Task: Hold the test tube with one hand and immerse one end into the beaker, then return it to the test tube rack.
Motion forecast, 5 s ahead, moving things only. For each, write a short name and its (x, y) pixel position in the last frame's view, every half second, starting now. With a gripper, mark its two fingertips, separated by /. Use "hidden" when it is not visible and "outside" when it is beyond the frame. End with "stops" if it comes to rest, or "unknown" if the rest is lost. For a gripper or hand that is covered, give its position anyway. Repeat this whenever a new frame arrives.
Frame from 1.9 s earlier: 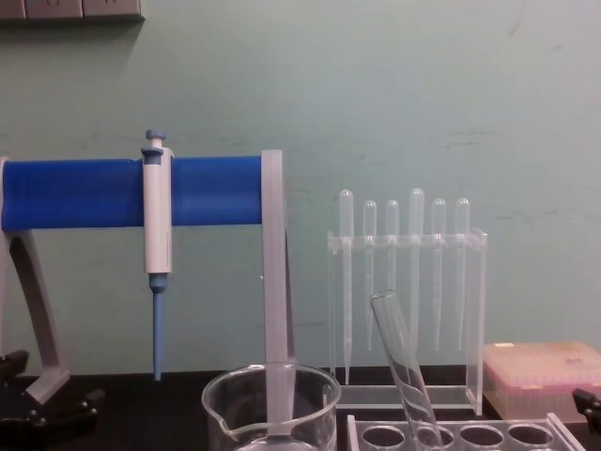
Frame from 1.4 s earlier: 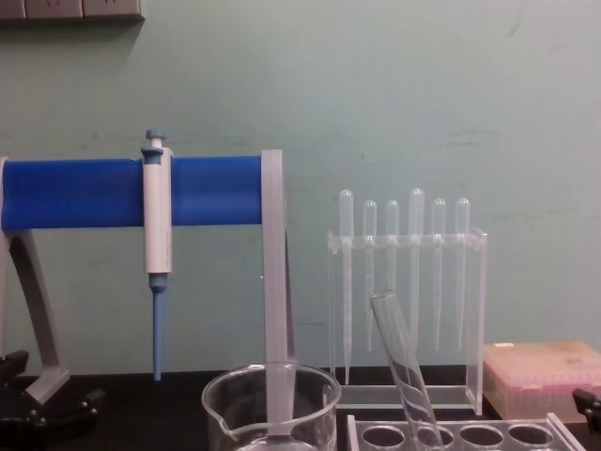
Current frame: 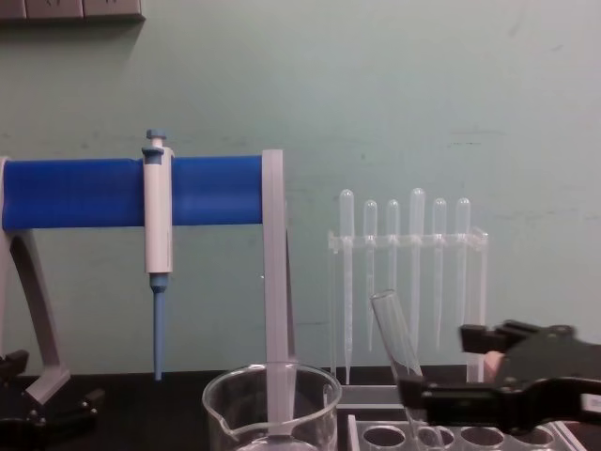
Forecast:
glass test tube: (421, 412) (421, 412) (420, 411) (428, 381) (447, 309) (449, 299) stops
robot's right gripper: (411, 392)/(467, 339) (361, 397)/(410, 346) (368, 377)/(395, 351) (388, 333)/(401, 324) (417, 237)/(432, 231) (416, 239)/(431, 234) stops

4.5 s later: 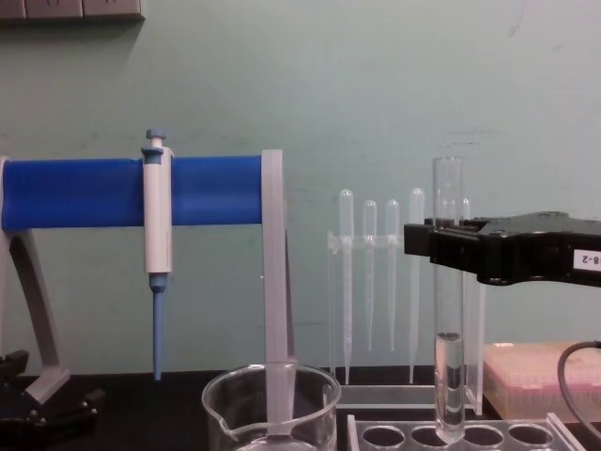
glass test tube: (449, 301) (449, 301) (449, 301) (449, 301) (449, 301) (427, 269) (347, 231) (276, 276) (277, 347) (277, 373) (277, 372)
robot's right gripper: (415, 241)/(430, 236) (415, 241)/(430, 236) (415, 241)/(430, 236) (415, 241)/(430, 236) (415, 241)/(430, 236) (407, 221)/(422, 216) (294, 148)/(310, 143) (240, 233)/(257, 227) (243, 323)/(260, 314) stops

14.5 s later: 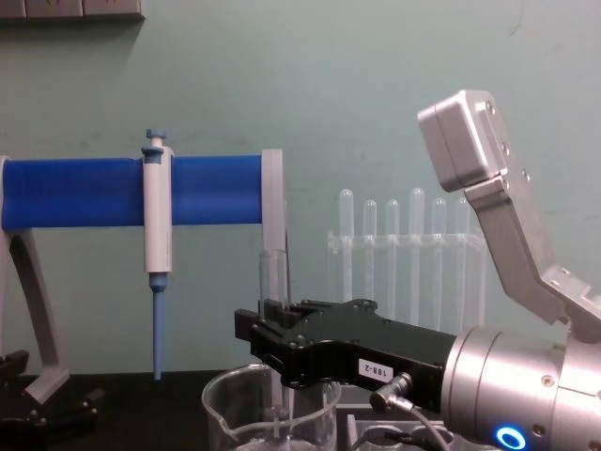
glass test tube: (277, 371) (317, 297) (356, 222) (400, 185) (445, 287) (436, 338) (428, 380) (426, 400) (424, 407) stops
robot's right gripper: (245, 323)/(262, 314) (238, 294)/(256, 286) (249, 116)/(268, 113) (383, 133)/(401, 128) (415, 239)/(432, 232) (402, 280)/(419, 273) (392, 327)/(409, 318) (385, 356)/(410, 341) (466, 404)/(527, 365) outside outside

